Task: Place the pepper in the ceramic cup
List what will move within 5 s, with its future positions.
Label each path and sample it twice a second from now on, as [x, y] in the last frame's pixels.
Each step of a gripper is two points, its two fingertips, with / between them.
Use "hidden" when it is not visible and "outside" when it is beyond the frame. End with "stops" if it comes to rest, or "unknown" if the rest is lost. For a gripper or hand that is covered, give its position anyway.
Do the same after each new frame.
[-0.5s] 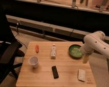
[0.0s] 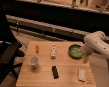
robot's right gripper: [84, 63]/[81, 51] [84, 63]/[81, 51] [84, 63]/[81, 51] [84, 63]/[81, 51] [83, 62]/[79, 50] [81, 61]/[77, 49] [80, 60]/[76, 48] [78, 59]/[73, 48] [74, 59]/[68, 47] [71, 58]/[64, 47] [67, 57]/[58, 47]

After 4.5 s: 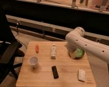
robot's right gripper: [71, 58]/[64, 47] [67, 57]/[58, 47] [63, 56]/[54, 47] [60, 55]/[51, 47] [56, 55]/[46, 47] [53, 54]/[43, 47] [50, 54]/[40, 47] [48, 52]/[40, 48] [44, 50]/[41, 49] [42, 50]/[40, 49] [40, 51]/[38, 49]

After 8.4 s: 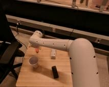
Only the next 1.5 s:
robot's right gripper: [41, 50]/[30, 47] [38, 49]/[31, 48] [36, 49]/[33, 49] [39, 48]/[32, 47]

